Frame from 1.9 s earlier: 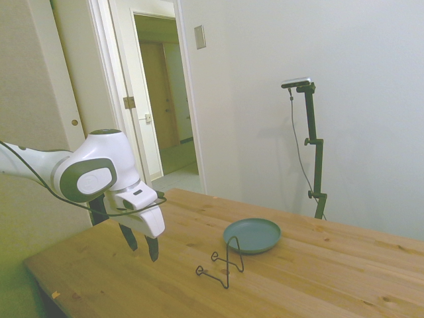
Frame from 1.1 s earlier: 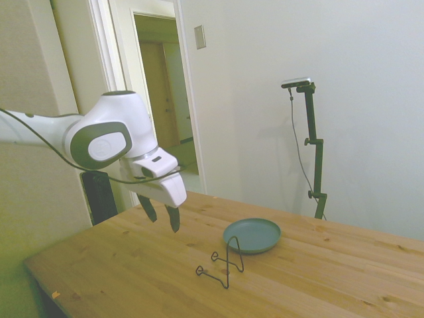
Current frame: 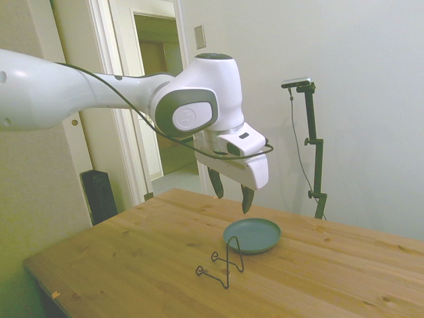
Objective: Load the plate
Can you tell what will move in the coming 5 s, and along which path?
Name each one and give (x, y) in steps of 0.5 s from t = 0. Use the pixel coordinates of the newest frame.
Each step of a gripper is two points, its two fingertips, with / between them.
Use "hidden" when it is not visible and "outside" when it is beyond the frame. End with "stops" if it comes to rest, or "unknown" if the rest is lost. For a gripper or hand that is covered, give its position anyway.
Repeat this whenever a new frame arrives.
gripper: (244, 210)/(222, 196) (261, 215)/(237, 200) (274, 212)/(250, 196) (285, 224)/(262, 209) (293, 235)/(270, 220) (297, 242)/(275, 227) (294, 244)/(271, 229) (290, 246)/(268, 231) (289, 247)/(267, 233) (285, 246)/(266, 234) (279, 246)/(270, 240)

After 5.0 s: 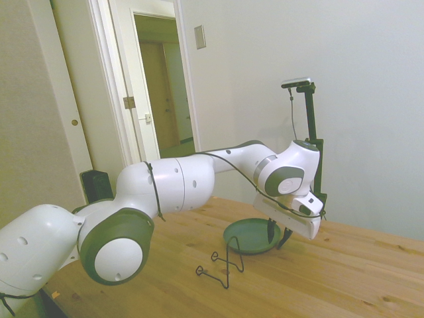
teal plate: (252, 236) (251, 236) (254, 233) (251, 204) (238, 200) (222, 204) (206, 207) (204, 212) (209, 221) (208, 221) (210, 227)
gripper: (279, 246)/(270, 240) (275, 243)/(274, 242) (277, 238)/(277, 238) (277, 205)/(277, 205) (266, 181)/(266, 181) (245, 188)/(245, 188) (224, 203)/(224, 203) (217, 204)/(217, 204) (221, 213)/(221, 213) (217, 212)/(217, 212) (217, 215)/(217, 215)

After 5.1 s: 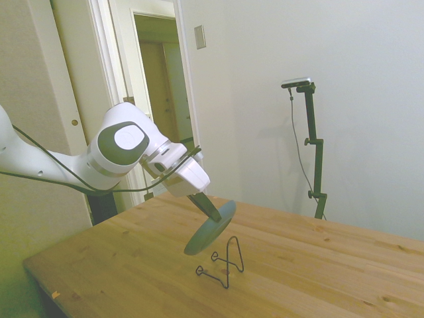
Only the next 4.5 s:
teal plate: (210, 228) (212, 234) (213, 231) (214, 229) (215, 231) (218, 235) (220, 239) (221, 243) stops
gripper: (217, 216)/(217, 216) (217, 222)/(217, 222) (218, 226)/(218, 226) (217, 220)/(217, 220) (214, 218)/(214, 218) (214, 221)/(214, 221) (218, 226)/(218, 226) (219, 229)/(219, 229) (219, 230)/(219, 230) (216, 220)/(214, 221)

